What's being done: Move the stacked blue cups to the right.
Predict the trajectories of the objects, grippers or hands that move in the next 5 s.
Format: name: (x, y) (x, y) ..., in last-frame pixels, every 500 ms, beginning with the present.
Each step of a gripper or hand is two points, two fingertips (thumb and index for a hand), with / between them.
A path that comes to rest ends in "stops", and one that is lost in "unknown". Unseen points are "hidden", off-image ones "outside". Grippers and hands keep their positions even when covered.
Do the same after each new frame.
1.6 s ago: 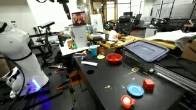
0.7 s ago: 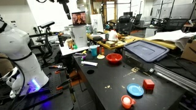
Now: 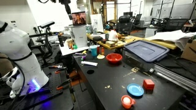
gripper: (72, 19)/(72, 20) (80, 20)/(78, 20) (85, 22)/(83, 21) (89, 24)/(86, 24) (91, 30)/(88, 29) (90, 36)/(87, 34) (90, 41)/(88, 39) (94, 47)/(94, 45) (95, 47)/(95, 45) (93, 49)/(94, 46) (93, 50)/(94, 48)

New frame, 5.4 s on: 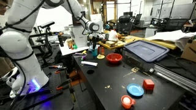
stacked blue cups: (94, 51) (94, 50) (93, 45) (93, 40) (95, 41) (97, 43) (99, 45) (100, 49) (102, 53) (102, 50) (102, 52)
gripper: (93, 51)/(94, 50) (93, 47)/(93, 47) (93, 41)/(93, 40) (92, 36)/(92, 36) (93, 37)/(93, 36) (96, 39)/(96, 39) (96, 40)/(97, 40) (96, 45)/(97, 45) (97, 48)/(97, 48) (97, 46)/(97, 45) (97, 47)/(98, 46)

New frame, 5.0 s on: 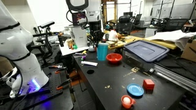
stacked blue cups: (102, 52) (109, 64) (116, 73) (120, 84) (118, 85) (117, 86) (115, 85) (113, 84) stops
gripper: (97, 47)/(98, 46) (104, 58)/(104, 58) (111, 68)/(112, 68) (114, 78)/(115, 78) (112, 80)/(113, 80) (109, 81)/(110, 81) (106, 76)/(109, 76) (104, 76)/(114, 73) (103, 71)/(116, 66) (103, 63)/(113, 56) (103, 58)/(110, 52)

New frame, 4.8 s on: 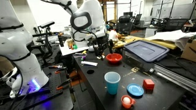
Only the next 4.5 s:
human hand: outside outside outside outside (22, 19)/(25, 21) (24, 18)/(27, 19) (23, 17)/(26, 18) (22, 14)/(25, 16) (20, 11)/(24, 13) outside
gripper: (103, 60)/(111, 54) (103, 56)/(108, 50) (103, 48)/(105, 44) (103, 44)/(102, 41) (102, 38)/(100, 38) (101, 33)/(98, 34) (102, 29)/(99, 32) (103, 25)/(100, 29) (99, 22)/(97, 25) (97, 21)/(95, 23)

